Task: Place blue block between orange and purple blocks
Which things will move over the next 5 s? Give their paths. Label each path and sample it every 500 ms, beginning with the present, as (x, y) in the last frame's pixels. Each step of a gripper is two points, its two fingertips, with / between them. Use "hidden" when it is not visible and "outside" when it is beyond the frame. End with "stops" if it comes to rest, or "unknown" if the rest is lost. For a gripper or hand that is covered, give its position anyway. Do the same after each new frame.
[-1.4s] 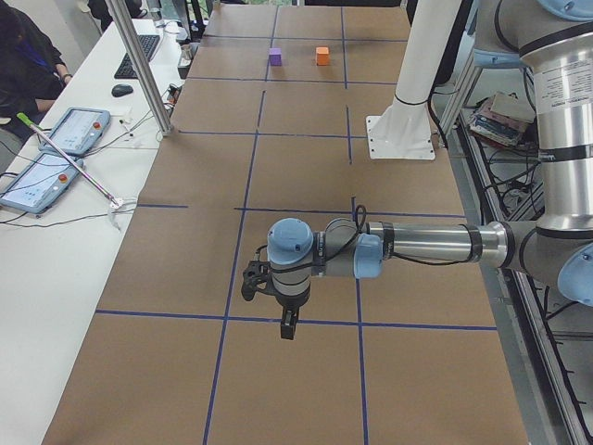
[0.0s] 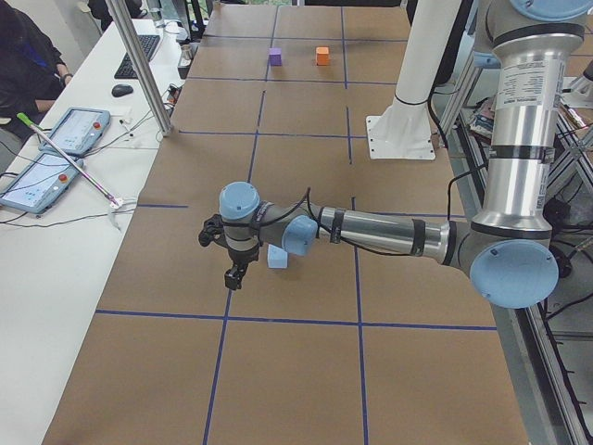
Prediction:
light blue block: (277, 256) (277, 256) (277, 256) (277, 256) (277, 256) (271, 244) (259, 215) (250, 186) (272, 154) (284, 139) (292, 132)
robot's left gripper: (239, 286)/(254, 260) (262, 262)/(268, 238) (276, 265)/(280, 242) (283, 268)/(286, 246) (282, 268)/(285, 247) (276, 264)/(278, 248) (257, 236)/(260, 220) (252, 193)/(254, 179) (277, 154)/(277, 142) (288, 136)/(288, 125) (292, 137)/(292, 126)

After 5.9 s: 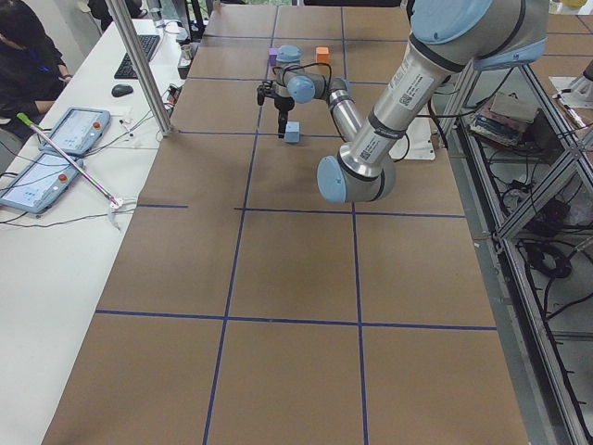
light blue block: (292, 132) (292, 132) (292, 132) (292, 132) (292, 132) (292, 132) (292, 132) (292, 132) (288, 117) (284, 101) (288, 80)
robot's left gripper: (277, 145)/(279, 131) (252, 188)/(262, 172) (240, 262)/(254, 238) (271, 322)/(282, 290) (275, 326)/(284, 294) stops
robot's right gripper: (304, 5)/outside (291, 16)/(289, 10) (281, 46)/(281, 38) (286, 83)/(287, 72) (288, 109)/(290, 97) (284, 127)/(287, 113) (288, 136)/(290, 123) (289, 139)/(291, 126) (281, 129)/(283, 120) (281, 92)/(282, 84) (290, 62)/(289, 55)

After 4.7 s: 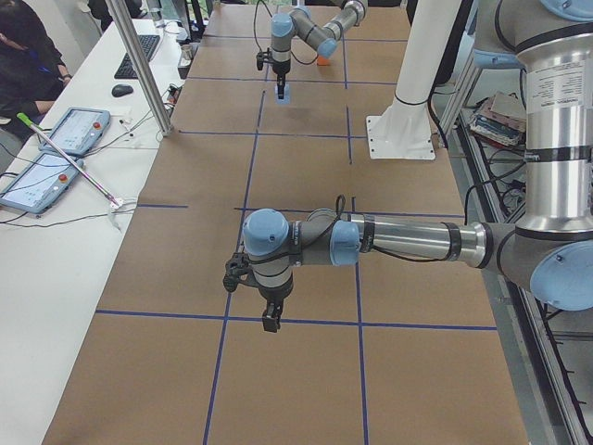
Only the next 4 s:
light blue block: (283, 94) (291, 70) (297, 53) stops
robot's right gripper: (286, 76)/(285, 69) (295, 56)/(294, 50) (296, 58)/(296, 52) (296, 60)/(296, 54) (295, 55)/(294, 46) (294, 36)/(293, 27) (304, 11)/(301, 3) (311, 5)/outside (311, 5)/outside

